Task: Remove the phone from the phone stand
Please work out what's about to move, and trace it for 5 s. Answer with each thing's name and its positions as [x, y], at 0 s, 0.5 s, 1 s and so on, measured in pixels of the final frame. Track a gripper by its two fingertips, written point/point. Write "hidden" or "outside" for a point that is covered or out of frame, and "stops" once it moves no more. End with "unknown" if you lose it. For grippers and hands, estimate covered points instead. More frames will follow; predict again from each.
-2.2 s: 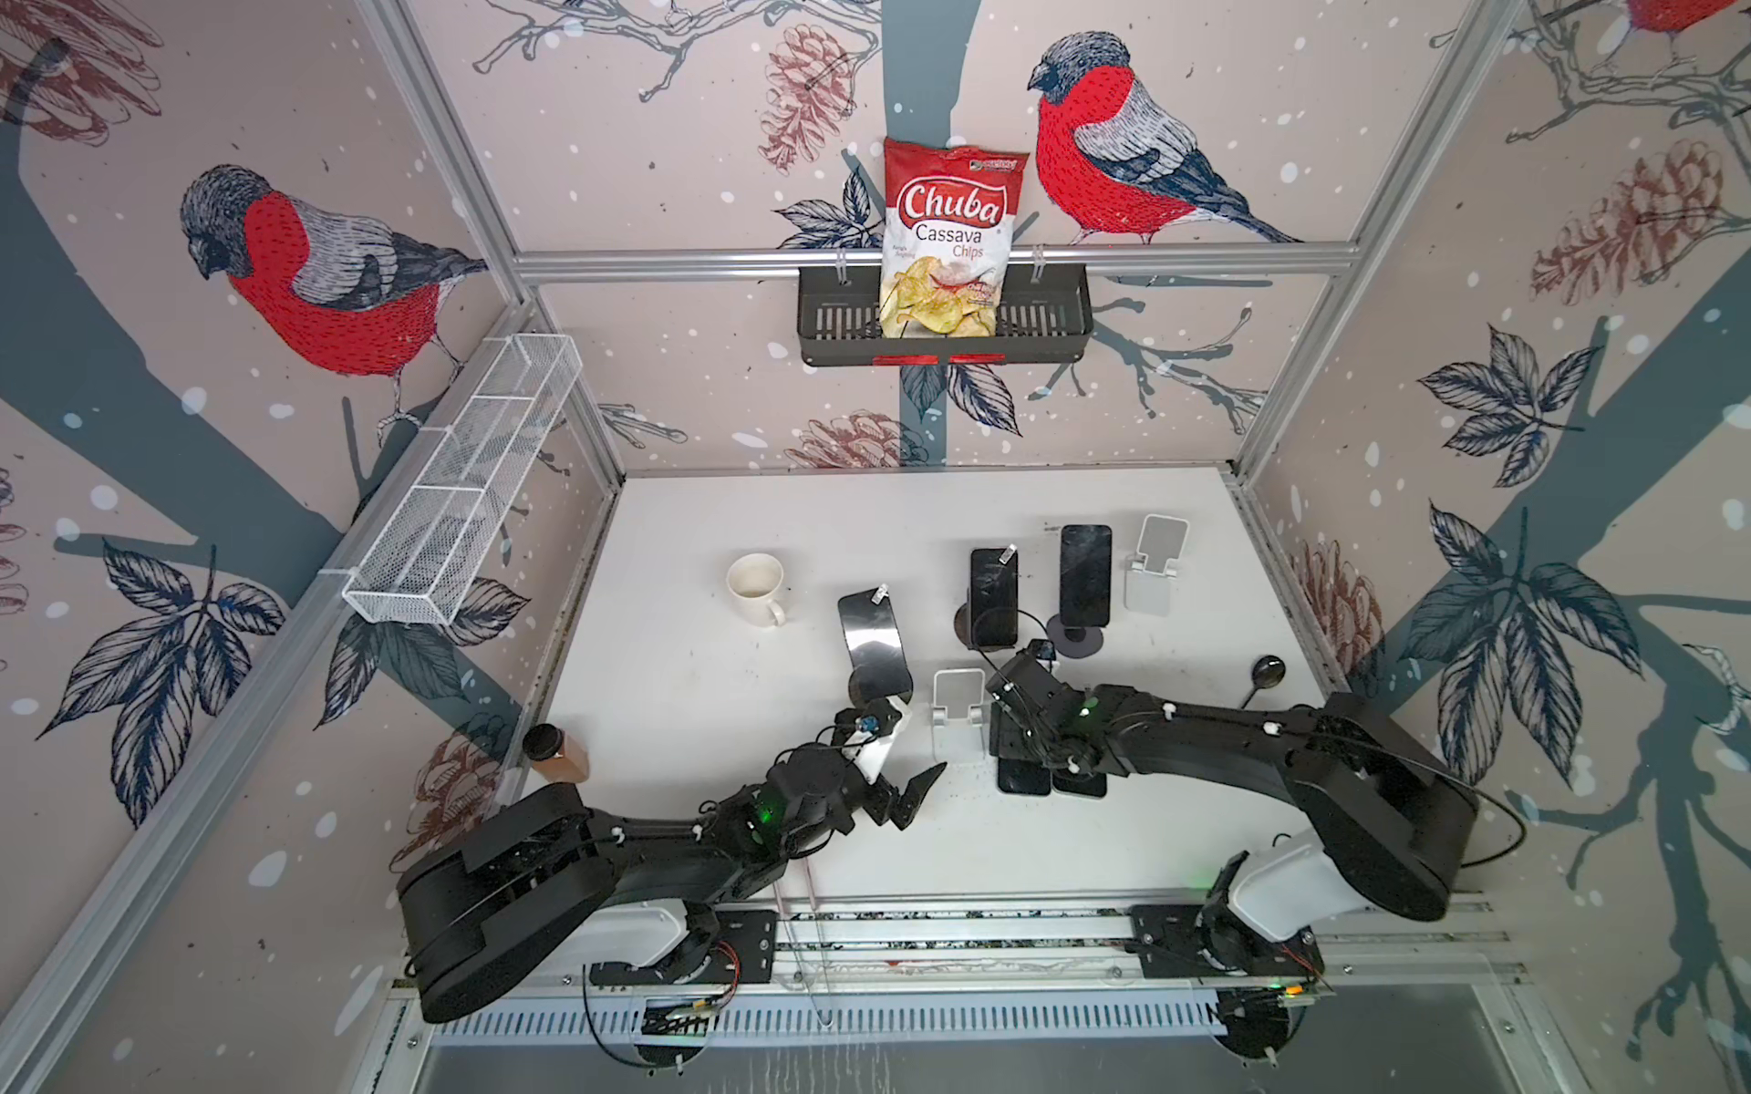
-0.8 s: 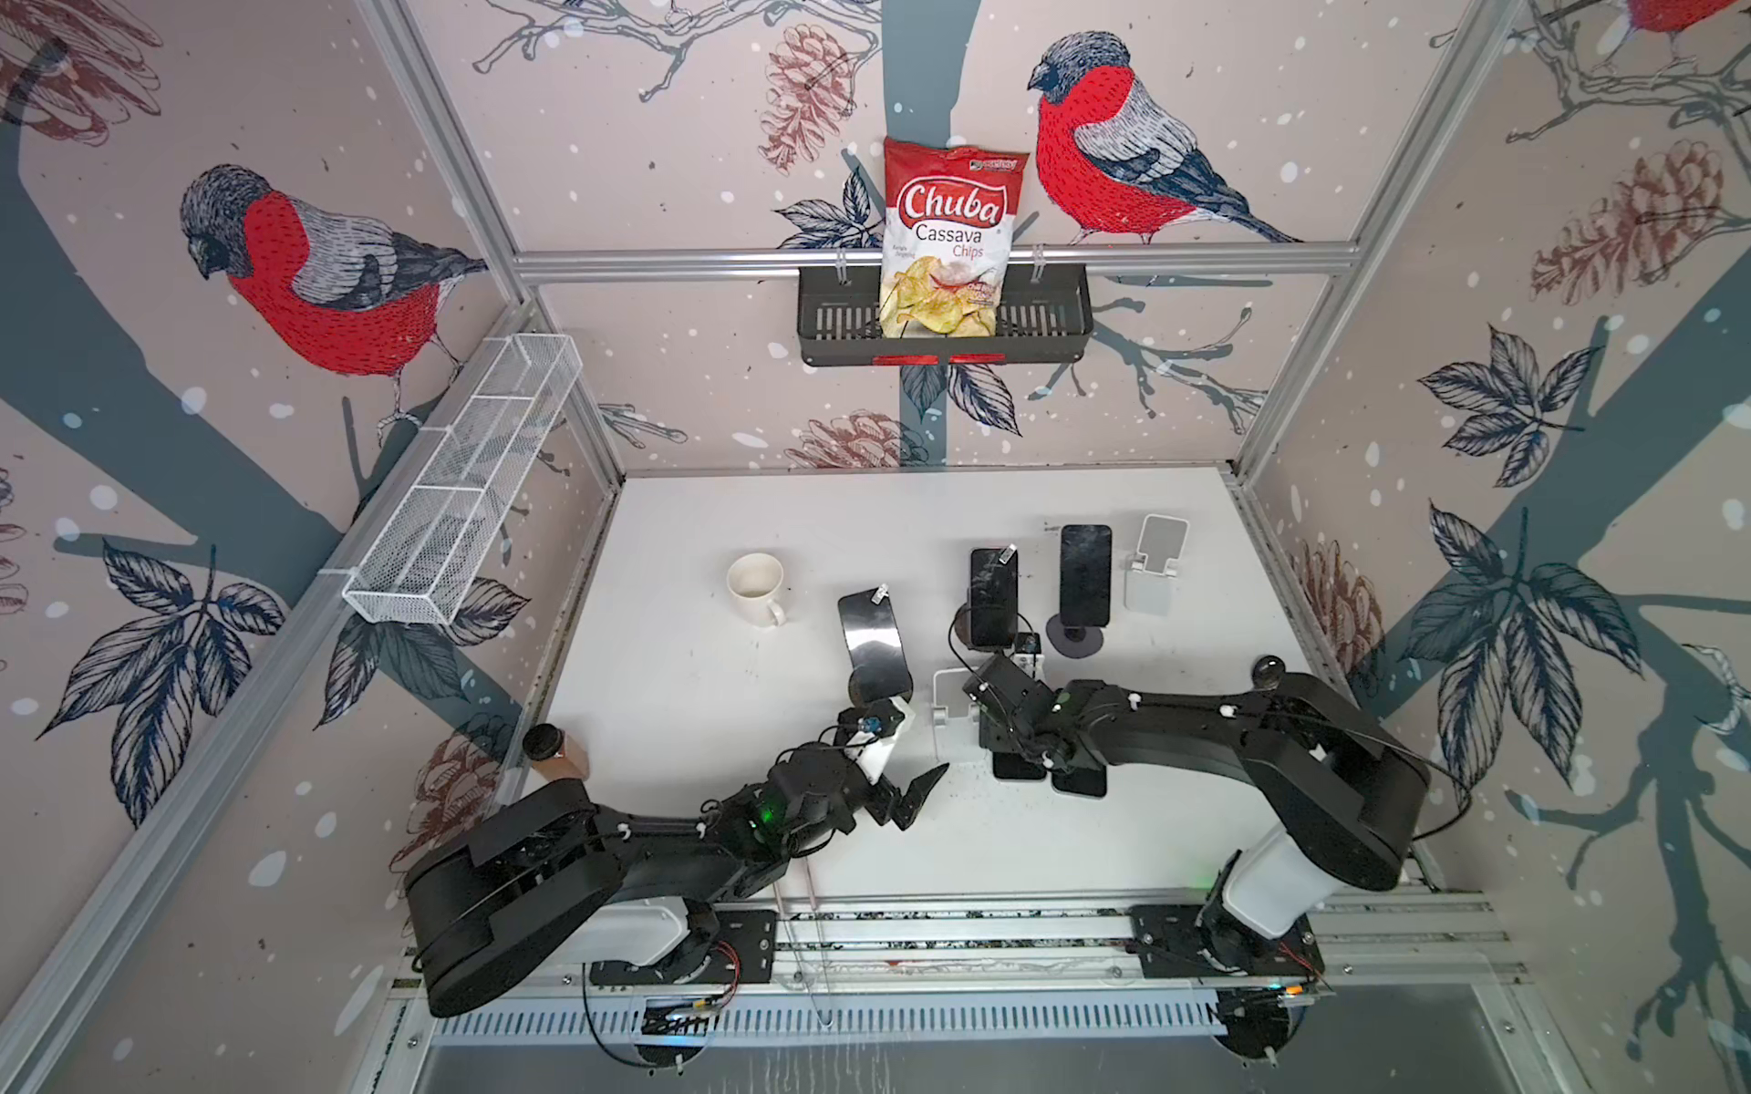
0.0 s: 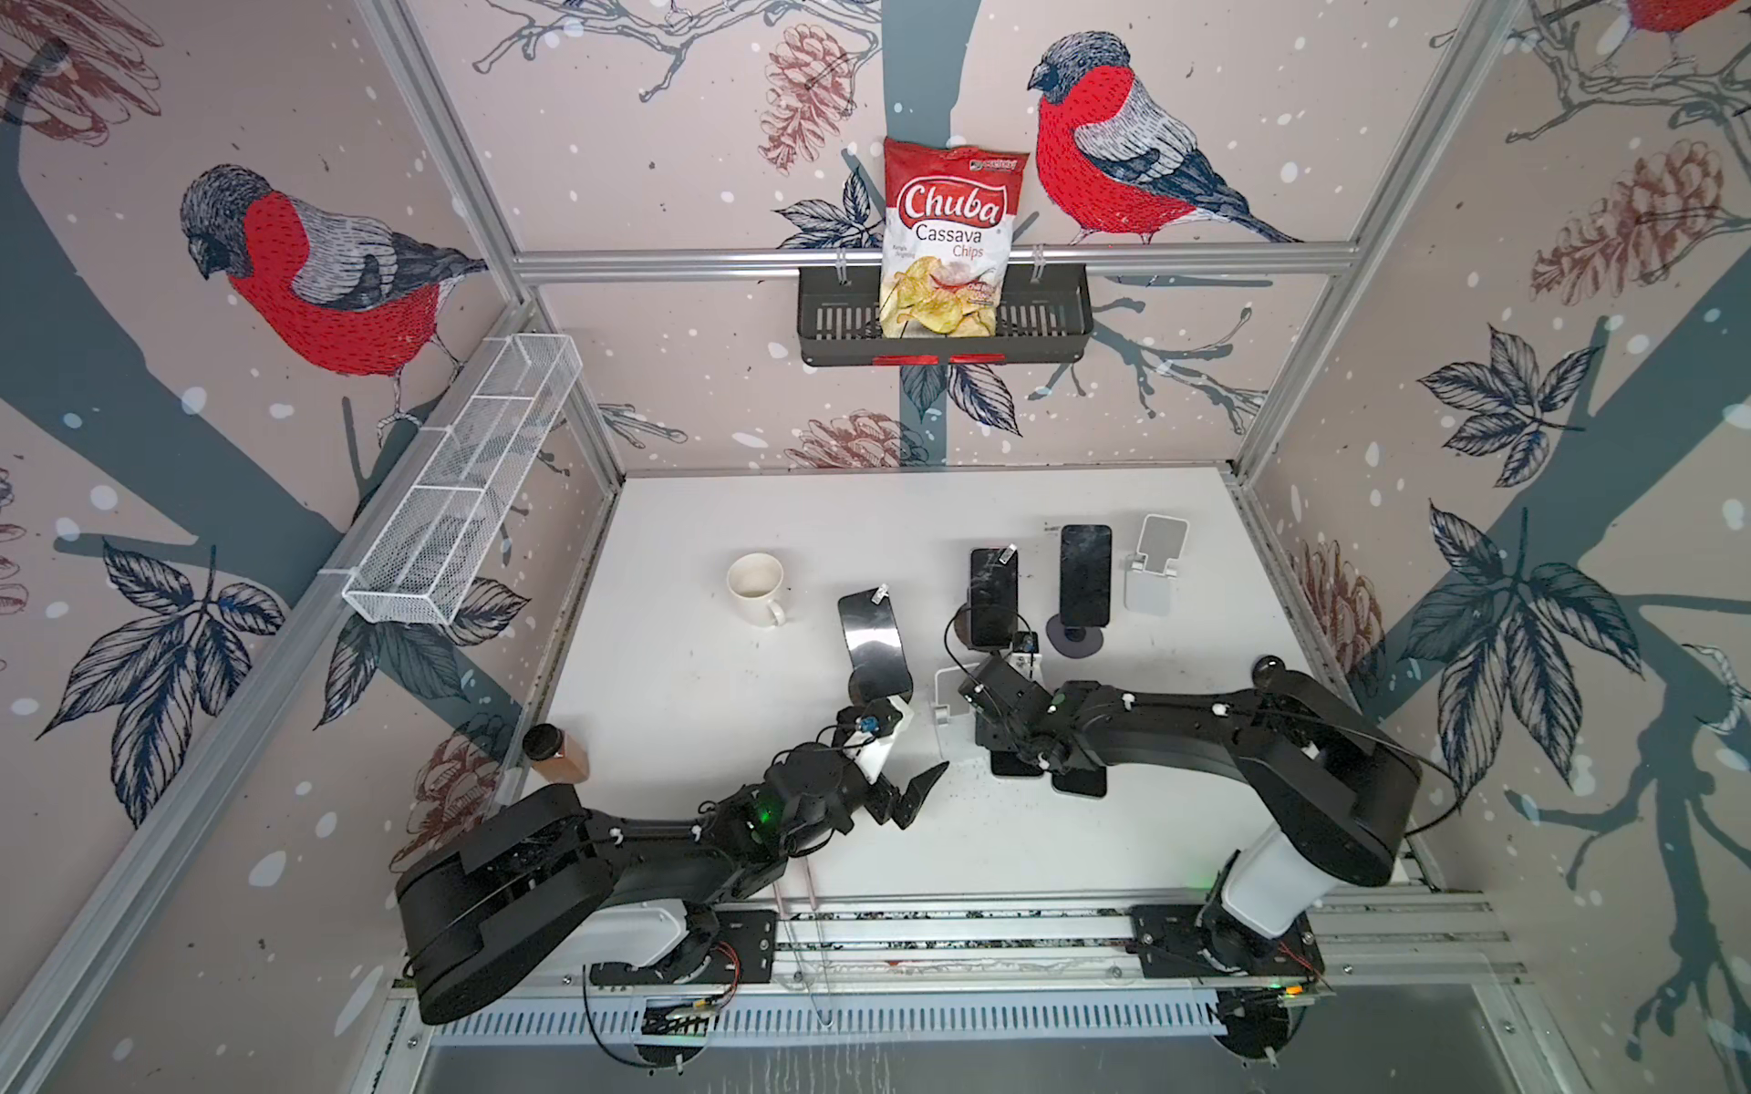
robot's left gripper: [897, 712]/[946, 765] [898, 710]/[947, 762] [895, 701]/[947, 751] [875, 690]/[932, 731] [867, 687]/[927, 716] stops
robot's right gripper: [987, 717]/[1038, 720] [988, 723]/[1043, 724] [990, 704]/[1048, 703] [978, 678]/[1045, 670] [970, 670]/[1035, 657] [947, 685]/[1011, 667] [924, 681]/[982, 663] [918, 676]/[971, 661] [926, 677]/[970, 666] [932, 676]/[976, 667] [957, 652]/[1002, 646]

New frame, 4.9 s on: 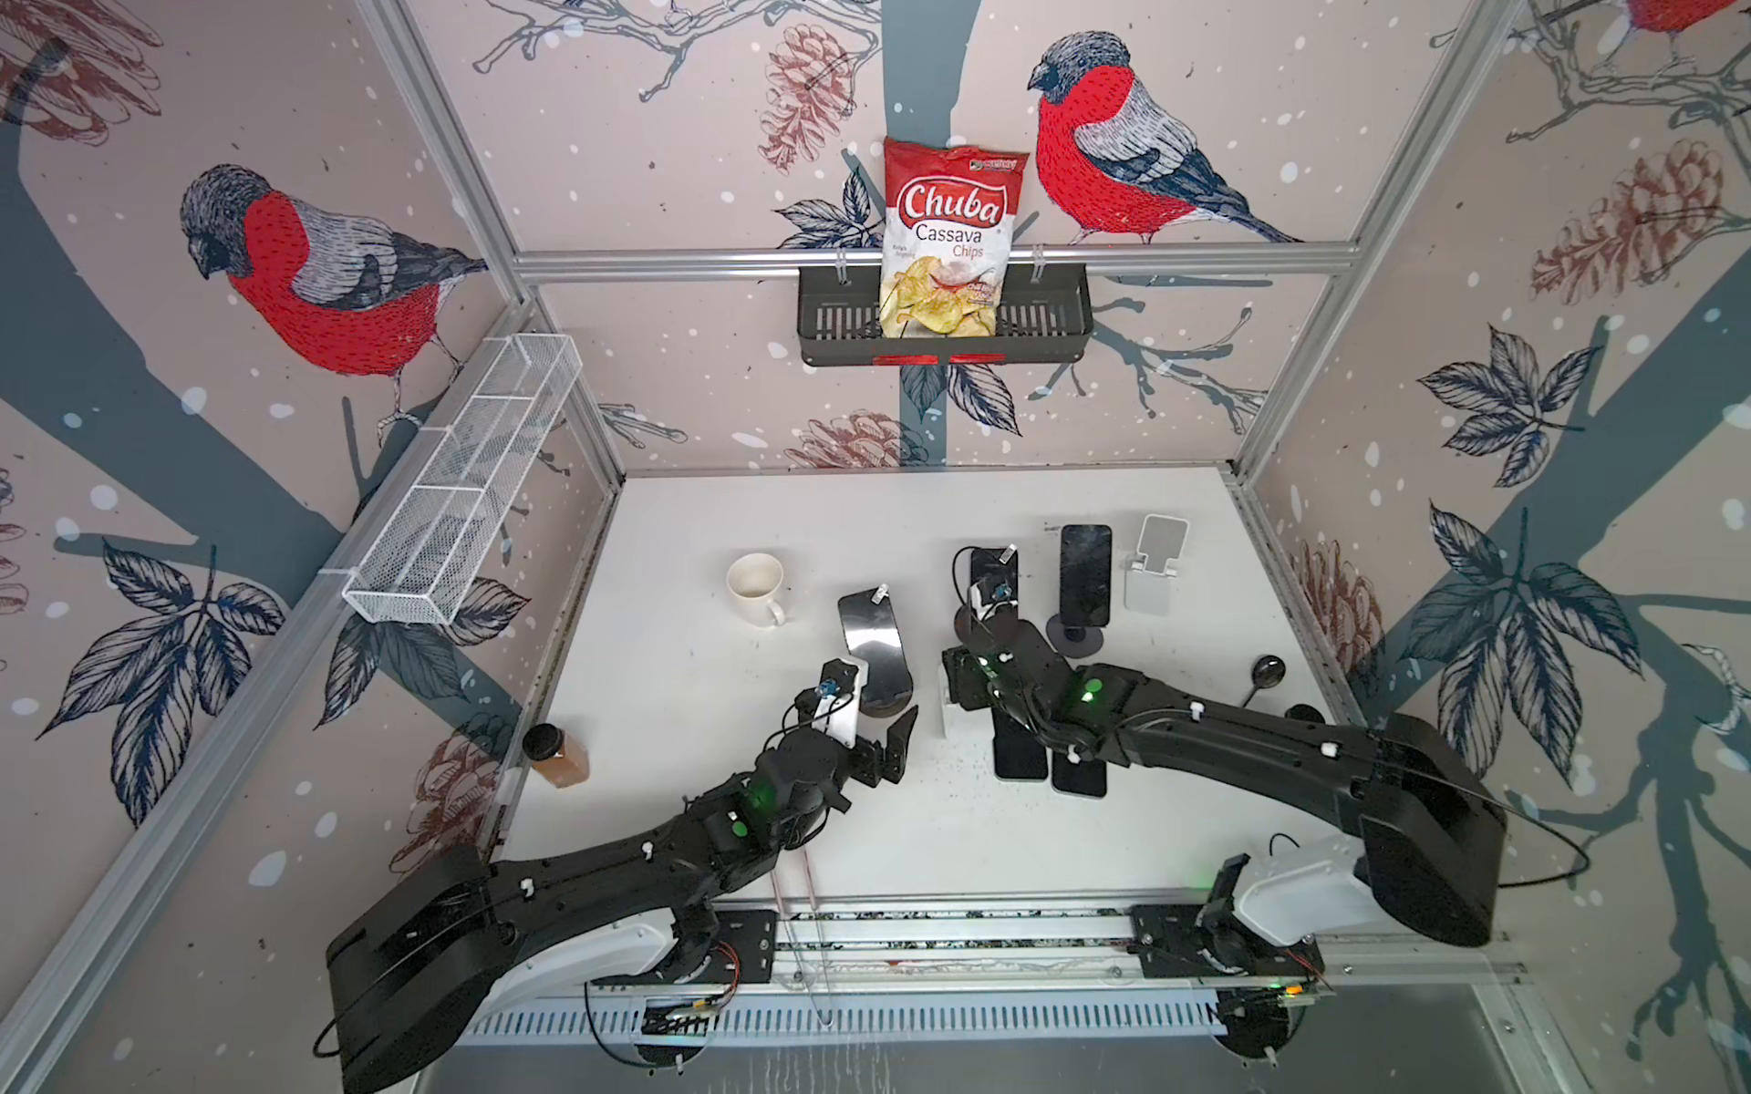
white phone stand: [968, 697] [1032, 686] [1100, 681] [1146, 678] [1156, 655] [1159, 640] [1158, 644] stops
robot's left gripper: [852, 682]/[916, 710] [867, 676]/[930, 705] [877, 672]/[939, 704] [892, 665]/[953, 702] [889, 648]/[949, 684] [887, 645]/[947, 681] [890, 641]/[950, 677] [893, 640]/[953, 676] [888, 640]/[949, 674] [882, 635]/[945, 665] [869, 634]/[935, 654]
robot's right gripper: [946, 656]/[990, 648] [1018, 639]/[1064, 640] [1093, 633]/[1140, 643] [1145, 630]/[1192, 646] [1157, 612]/[1203, 629] [1153, 592]/[1199, 602] [1151, 603]/[1197, 613] [1148, 609]/[1200, 622] [1149, 596]/[1214, 613] [1146, 557]/[1220, 574] [1075, 560]/[1148, 563]

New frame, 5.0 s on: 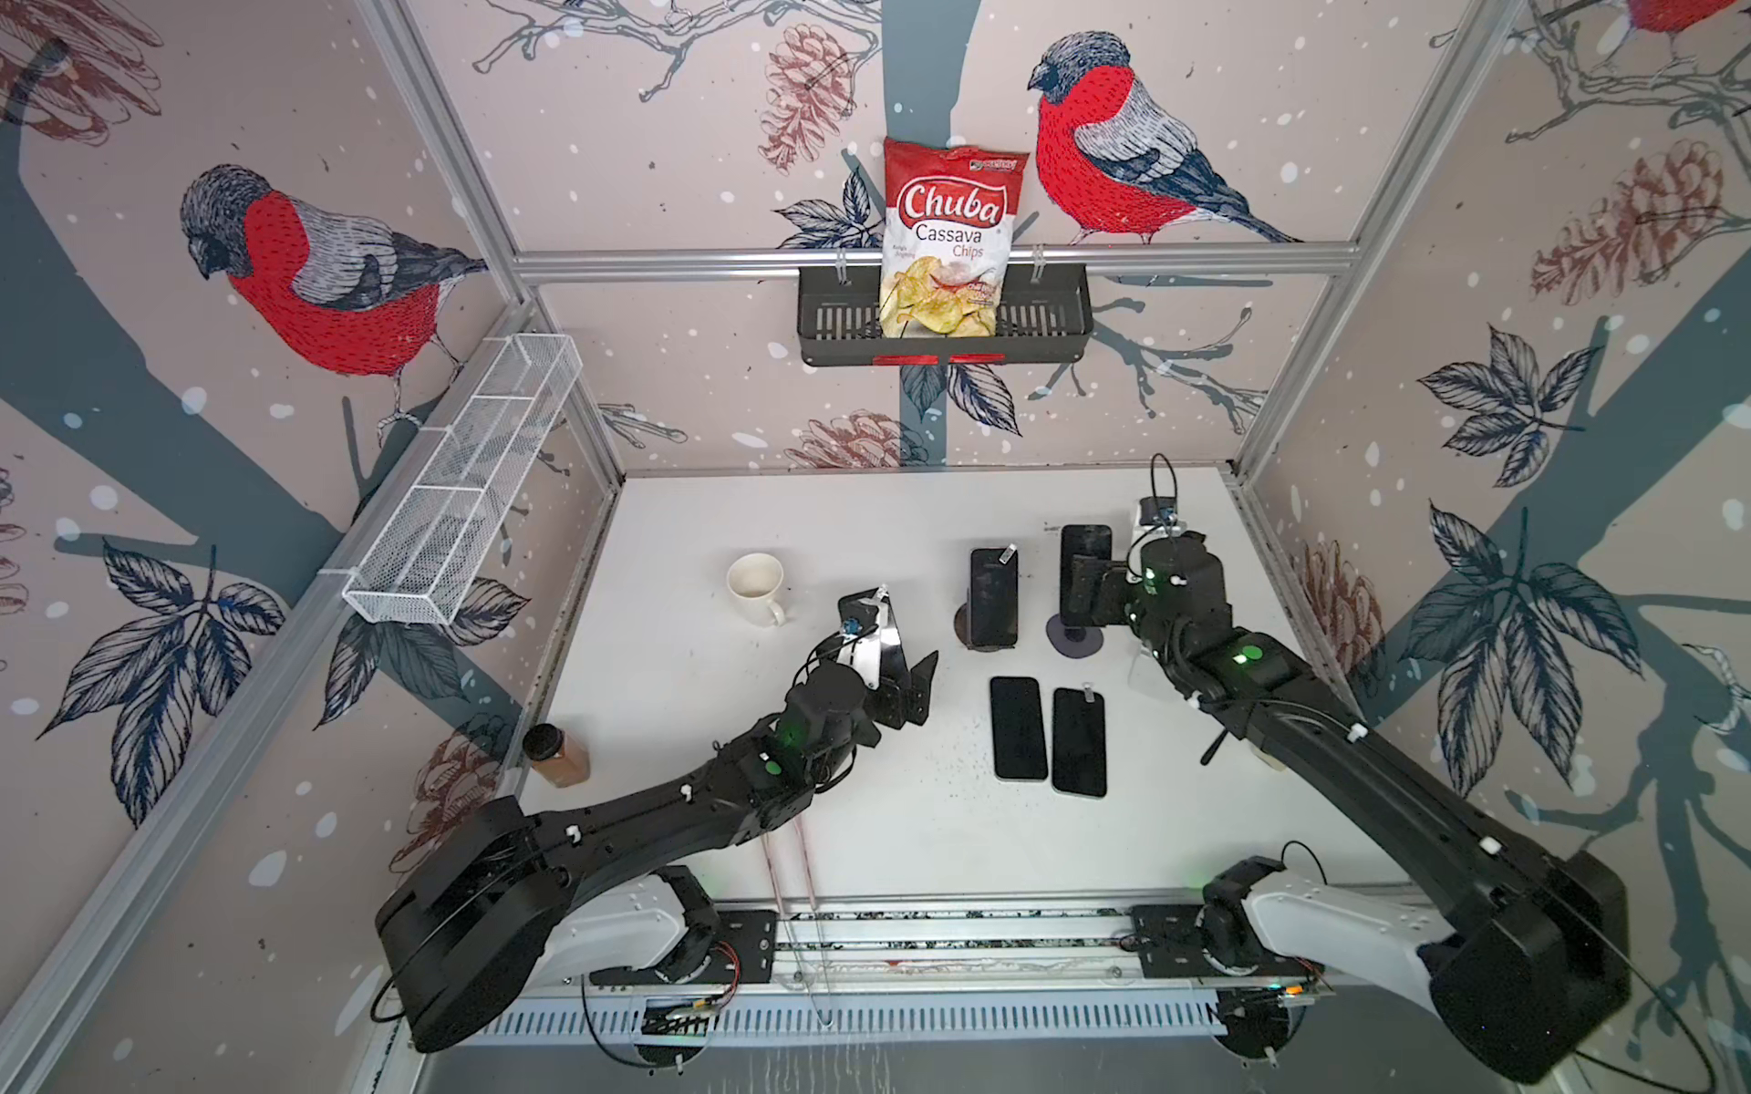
robot's left gripper: [869, 634]/[935, 654] [846, 627]/[916, 630] [844, 628]/[914, 621] [840, 631]/[906, 619] [848, 639]/[909, 628] [842, 651]/[902, 640] stops
robot's right gripper: [1075, 560]/[1148, 563] [1020, 586]/[1086, 583] [1001, 581]/[1065, 578] stops

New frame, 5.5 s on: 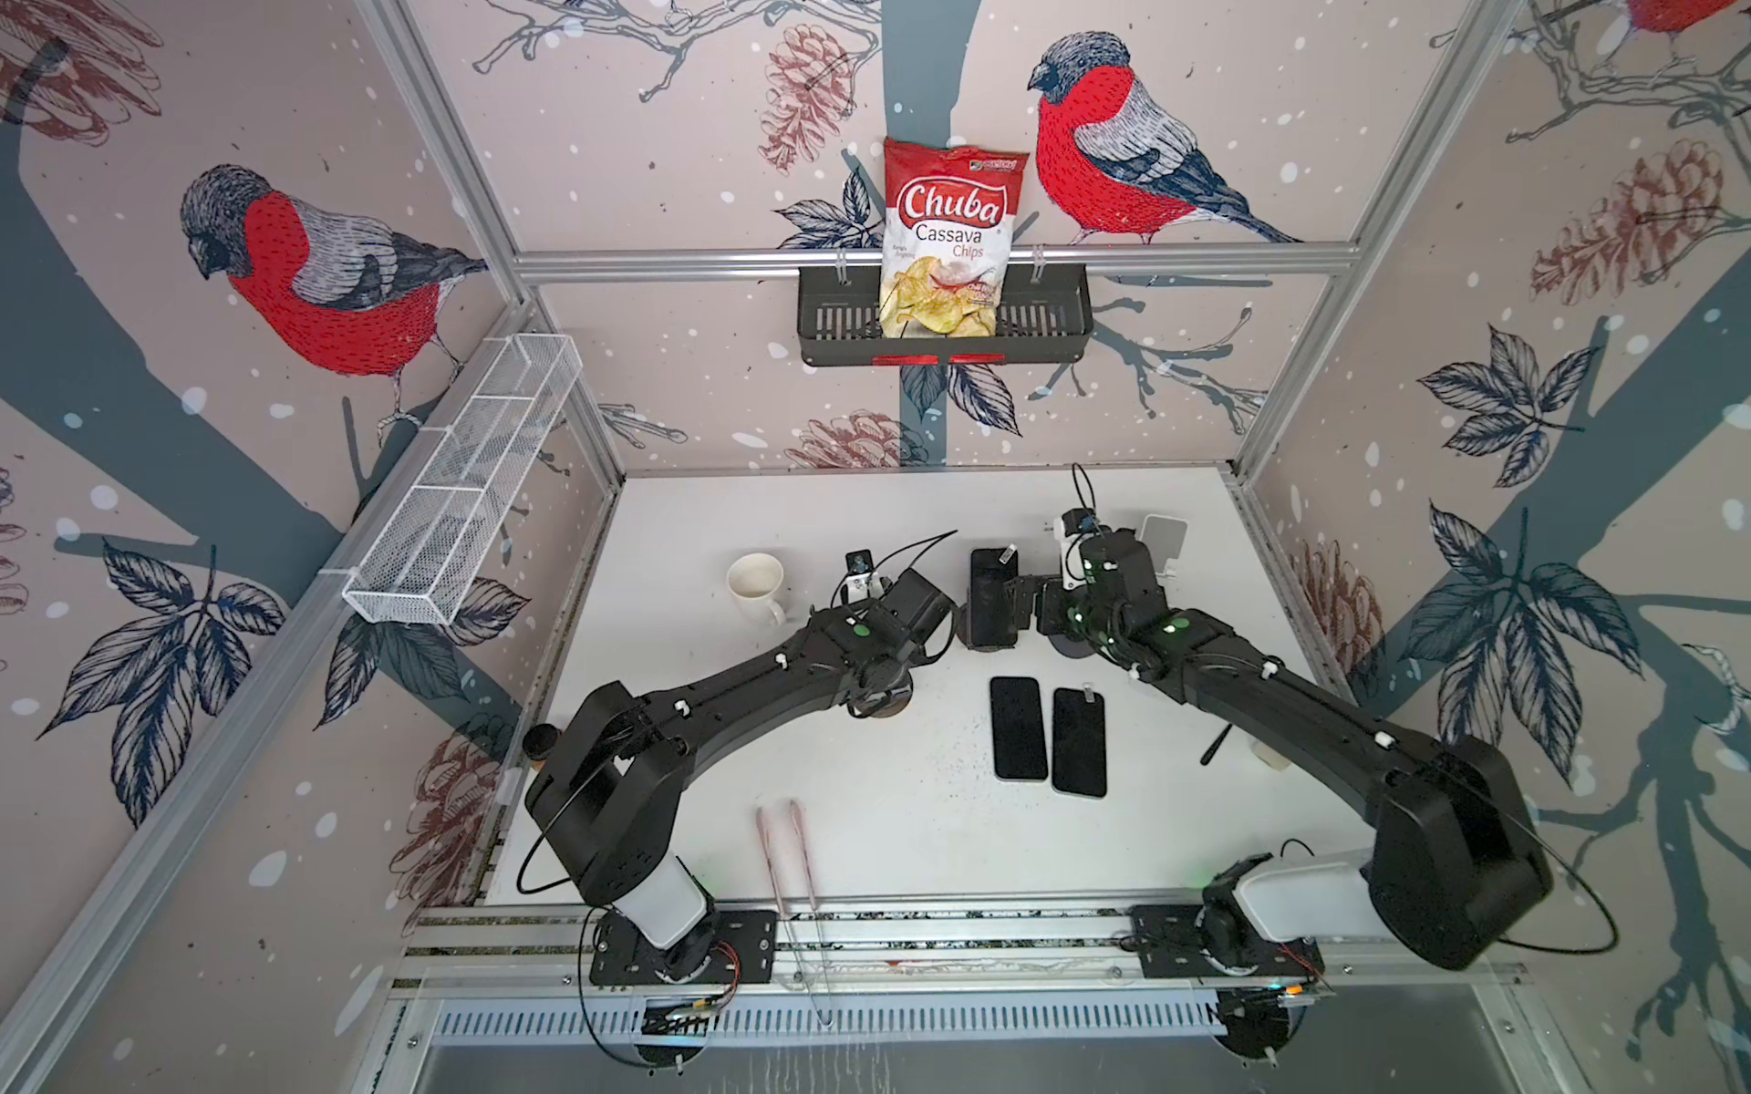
black phone with sticker: hidden hidden hidden [951, 688] [958, 710] [957, 729] stops
robot's left gripper: [851, 641]/[901, 631] [878, 644]/[930, 639] [902, 663]/[955, 661] [927, 679]/[979, 680] [939, 699]/[991, 703] [932, 724]/[983, 729] stops
robot's right gripper: [1006, 588]/[1068, 584] [1010, 586]/[1072, 582] [1027, 576]/[1090, 577] [1036, 576]/[1100, 578] [1046, 572]/[1110, 575] stops

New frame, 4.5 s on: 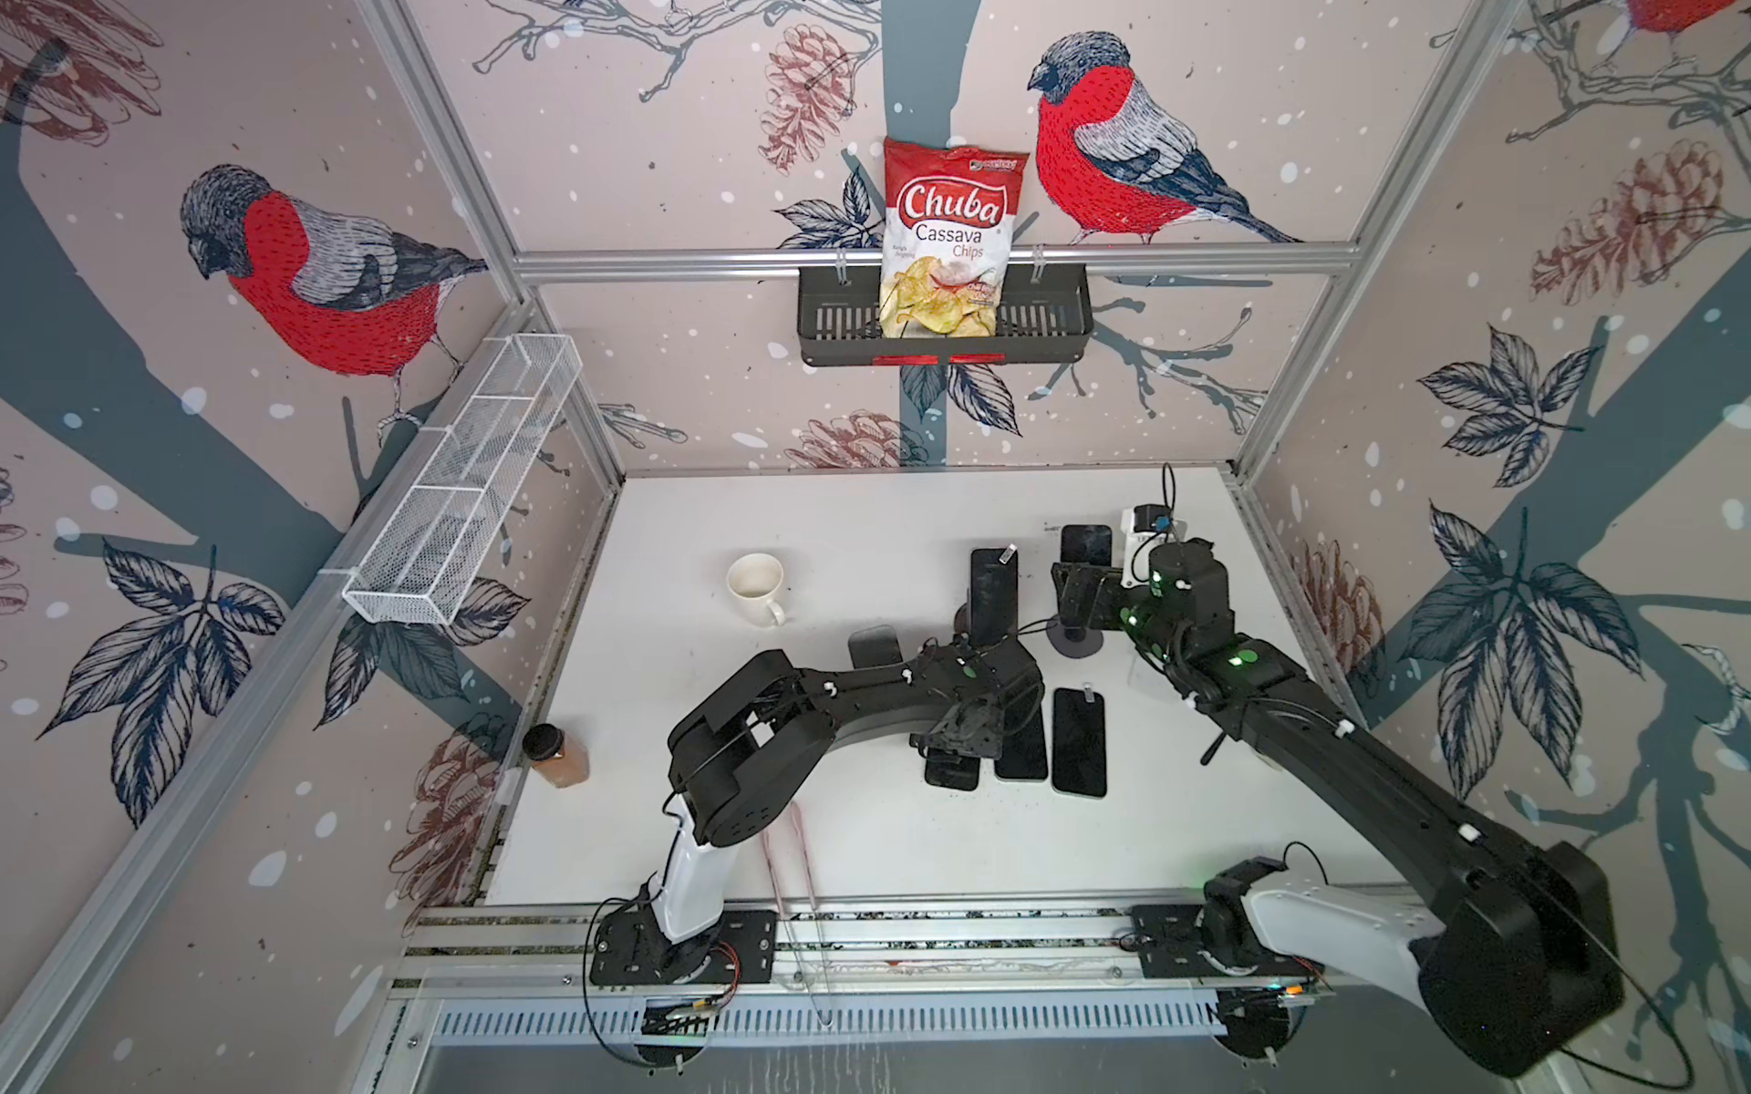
robot's left gripper: [932, 734]/[982, 740] [932, 734]/[981, 741] [931, 735]/[981, 742] [929, 737]/[985, 744] [930, 728]/[988, 736] [917, 694]/[986, 701] [872, 676]/[942, 671] [848, 671]/[916, 659] [848, 667]/[911, 654] stops

